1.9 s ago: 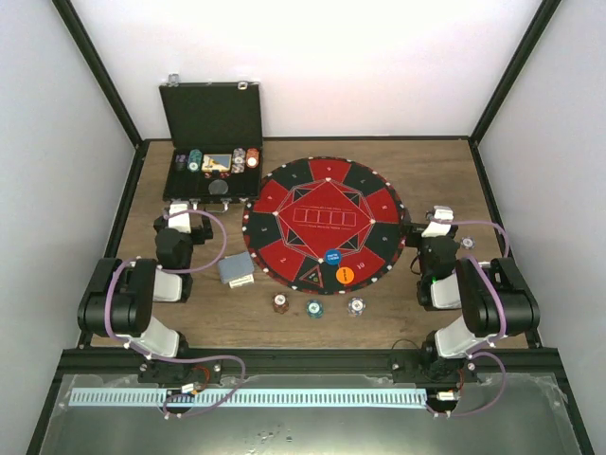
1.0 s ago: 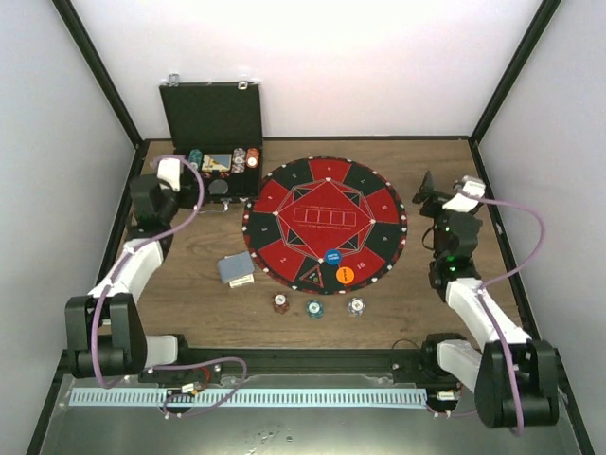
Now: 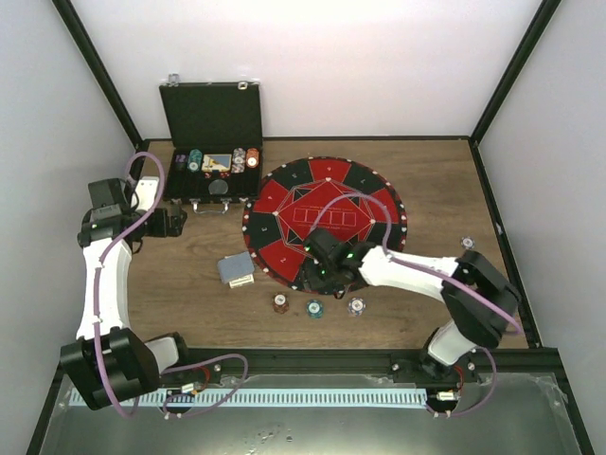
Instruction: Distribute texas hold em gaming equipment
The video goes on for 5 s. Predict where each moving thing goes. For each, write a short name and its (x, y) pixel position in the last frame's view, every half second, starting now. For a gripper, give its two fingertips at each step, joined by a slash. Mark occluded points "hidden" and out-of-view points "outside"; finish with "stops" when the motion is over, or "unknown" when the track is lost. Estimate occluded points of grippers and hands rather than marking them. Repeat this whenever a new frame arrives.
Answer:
black triangular all-in marker: hidden hidden hidden hidden (312, 276) hidden hidden (271, 234) stops
robot's left gripper: (152, 213)/(186, 215) (154, 216)/(188, 218) (156, 212)/(189, 214) (156, 212)/(189, 215) (157, 214)/(190, 216) (156, 213)/(189, 215) (158, 215)/(190, 218) (162, 216)/(193, 219) stops
robot's right gripper: (302, 277)/(324, 270) (303, 277)/(323, 270) (305, 276)/(319, 271) (310, 283)/(328, 276) (315, 286)/(326, 281) (300, 270)/(306, 267) (268, 247)/(275, 243) (293, 262)/(316, 251) (319, 271)/(341, 264) (326, 259)/(341, 254) (325, 215)/(337, 213)

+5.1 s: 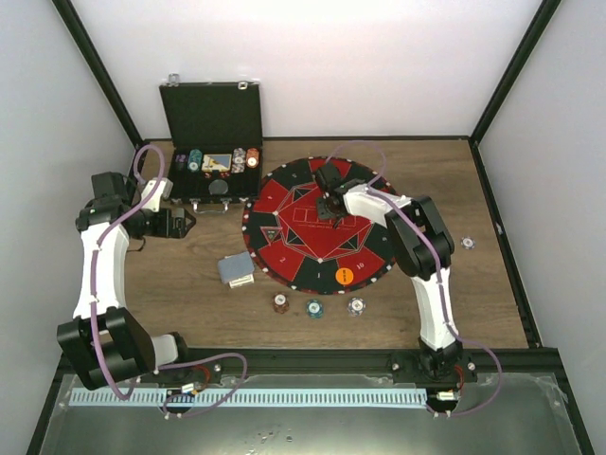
orange big blind button: (345, 275) (345, 275) (345, 275) hidden hidden hidden (367, 265) hidden hidden hidden (367, 265)
robot's right gripper: (325, 210)/(337, 208) (315, 187)/(328, 185) (320, 226)/(343, 221) (331, 281)/(349, 277) (334, 283)/(348, 280) (344, 273)/(355, 271) (352, 257)/(366, 255) (259, 290)/(289, 273) (266, 304)/(288, 290) (270, 306)/(287, 295) (272, 305)/(285, 296)

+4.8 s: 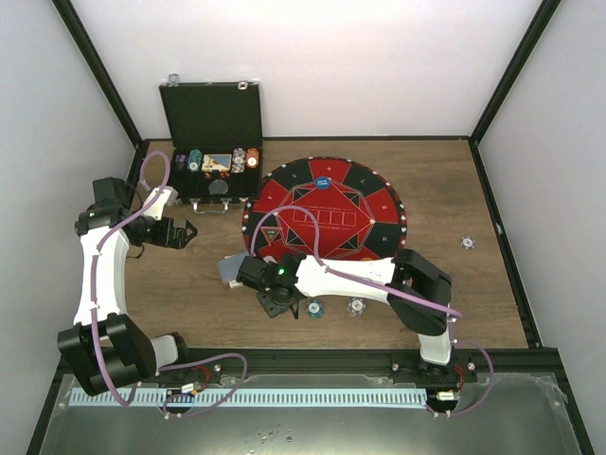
robot's right gripper: (272, 305)/(285, 297) (273, 303)/(286, 294) (273, 267)/(287, 260) (279, 253)/(292, 248) (272, 250)/(286, 243) (260, 263)/(289, 247) (270, 311)/(297, 292) (272, 308)/(290, 295) (271, 305)/(285, 295) (272, 303)/(284, 294) (280, 273)/(293, 266)

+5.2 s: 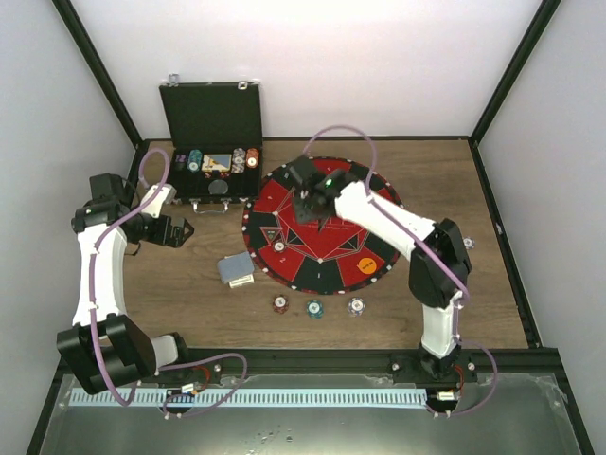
robot's right gripper: (302, 213)/(316, 209) (333, 187)/(345, 186) (330, 187)/(342, 186) (332, 188)/(345, 187) (329, 191)/(351, 188) (301, 206)/(330, 201) (263, 291)/(293, 276) (265, 302)/(288, 290) (270, 306)/(285, 298) (272, 306)/(284, 299) (276, 303)/(289, 295)

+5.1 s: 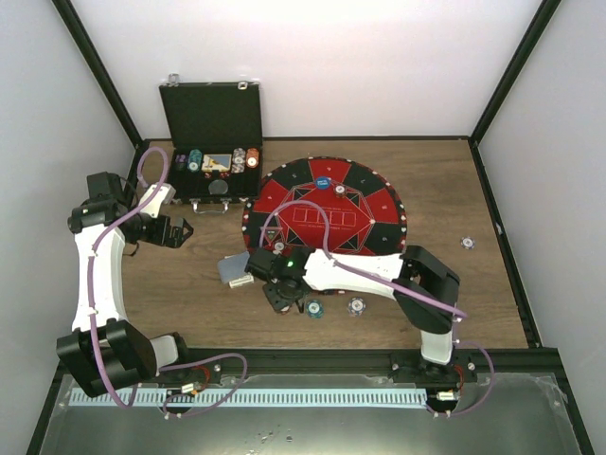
robot's left gripper: (161, 223)/(192, 231) (161, 224)/(192, 232) (161, 225)/(192, 233) (161, 226)/(192, 235) (162, 231)/(193, 243) stops
robot's right gripper: (277, 299)/(290, 291) (326, 264)/(340, 262) (334, 268)/(348, 266) (324, 262)/(352, 257) (299, 279)/(333, 270) (303, 317)/(334, 304) (306, 312)/(329, 302) (306, 310)/(320, 303) stops

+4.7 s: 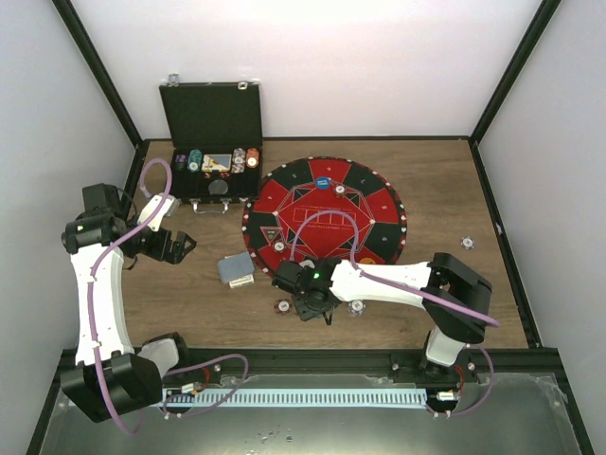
robot's right gripper: (306, 308)/(320, 302) (302, 301)/(316, 295) (293, 249)/(308, 244) (287, 235)/(300, 231) (282, 234)/(299, 229) (284, 229)/(310, 222) (293, 305)/(322, 291) (299, 311)/(325, 301) (304, 309)/(323, 302) stops

